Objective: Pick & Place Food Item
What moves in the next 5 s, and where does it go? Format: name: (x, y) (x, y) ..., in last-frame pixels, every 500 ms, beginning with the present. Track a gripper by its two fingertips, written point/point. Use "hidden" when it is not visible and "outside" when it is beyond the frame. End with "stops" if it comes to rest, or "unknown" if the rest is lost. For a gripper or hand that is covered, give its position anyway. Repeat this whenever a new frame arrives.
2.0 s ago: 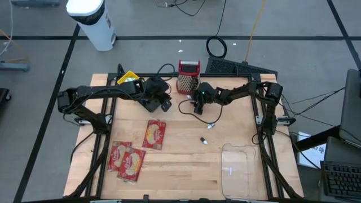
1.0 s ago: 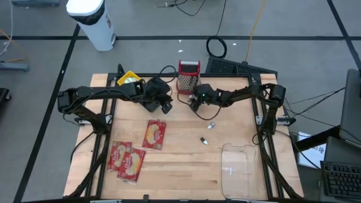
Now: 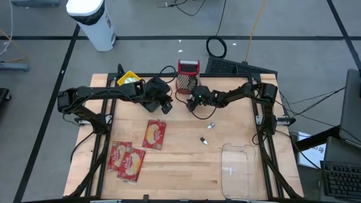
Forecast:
small bottle with white cap: (192, 98) (191, 98) (191, 98) (190, 102) (189, 106) (188, 107) stops
robot's left gripper: (171, 98)/(173, 100) (171, 98)/(173, 100) (171, 98)/(173, 100) (171, 98)/(173, 100) (172, 99)/(173, 101) (184, 106)/(184, 110) (185, 103)/(186, 111) (187, 105)/(187, 110) (187, 107)/(187, 109) (190, 104)/(190, 113) (185, 104)/(185, 112)
robot's right gripper: (189, 101)/(193, 97) (191, 103)/(195, 99) (191, 105)/(194, 101) (191, 106)/(192, 104) (185, 109)/(186, 107) stops

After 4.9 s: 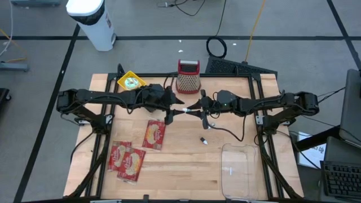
robot's left gripper: (184, 104)/(185, 113) (186, 107)/(186, 115) (187, 107)/(187, 114) (187, 110)/(187, 111) (181, 104)/(181, 106) (156, 95)/(157, 96) (155, 98)/(156, 99) (156, 100)/(157, 101) (156, 100)/(158, 101) (155, 99)/(158, 101) (154, 96)/(159, 100)

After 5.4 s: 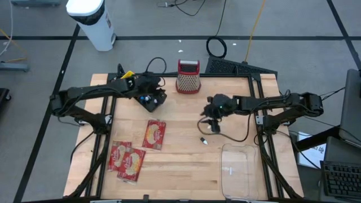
small silver bottle with white cap: (211, 126) (211, 126) (211, 126) (209, 125) (201, 118) (196, 114) (196, 113) (196, 113) (195, 113) (181, 108) (166, 103)
robot's left gripper: (160, 86)/(165, 91) (172, 87)/(176, 94) (173, 87)/(177, 93) (172, 87)/(176, 94) (176, 91)/(180, 97) (190, 108)/(191, 116) (195, 110)/(195, 118) (195, 110)/(195, 115) (194, 112)/(194, 114) (166, 100)/(167, 102) (144, 100)/(145, 101)
robot's right gripper: (201, 122)/(200, 116) (211, 129)/(210, 124) (212, 128)/(211, 123) (211, 126)/(211, 124) (200, 117)/(200, 115) (196, 114)/(196, 112) (196, 115)/(196, 113) stops

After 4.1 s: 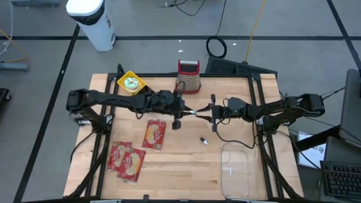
small silver bottle with white cap: (193, 112) (178, 107) (163, 102) (148, 96) hidden hidden hidden hidden hidden hidden hidden
robot's left gripper: (193, 111)/(193, 112) (159, 99)/(160, 101) (146, 101)/(147, 102) (147, 103)/(148, 104) (147, 105)/(148, 106) (149, 104)/(151, 105) (149, 102)/(151, 104) (151, 104)/(153, 106) (152, 105)/(154, 107) stops

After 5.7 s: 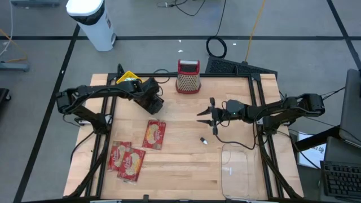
small black bottle with white cap: (204, 141) (204, 141) (204, 141) (204, 141) (203, 141) (202, 140) (199, 131) (193, 111) stops
robot's left gripper: (153, 100)/(159, 105) (169, 92)/(174, 99) (178, 93)/(181, 101) (177, 91)/(181, 99) (177, 92)/(181, 99) (177, 92)/(181, 99) (178, 93)/(182, 101) (188, 104)/(188, 114) (192, 105)/(192, 115) (190, 106)/(191, 112) (191, 109)/(192, 112)
robot's right gripper: (197, 120)/(196, 116) (204, 140)/(204, 131) (207, 148)/(206, 141) (207, 149)/(205, 143) (206, 144)/(203, 137) (205, 142)/(203, 139) (200, 131)/(199, 129) (193, 112)/(193, 110) stops

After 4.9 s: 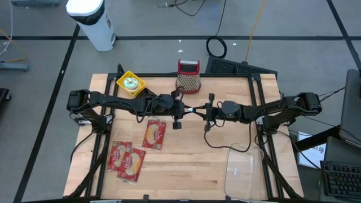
robot's left gripper: (191, 109)/(192, 112) (192, 108)/(193, 113) (191, 107)/(192, 113) (191, 108)/(191, 110) (163, 95)/(164, 97) (149, 100)/(150, 101) (149, 104)/(150, 105) (148, 103)/(150, 104) (149, 105)/(151, 106) stops

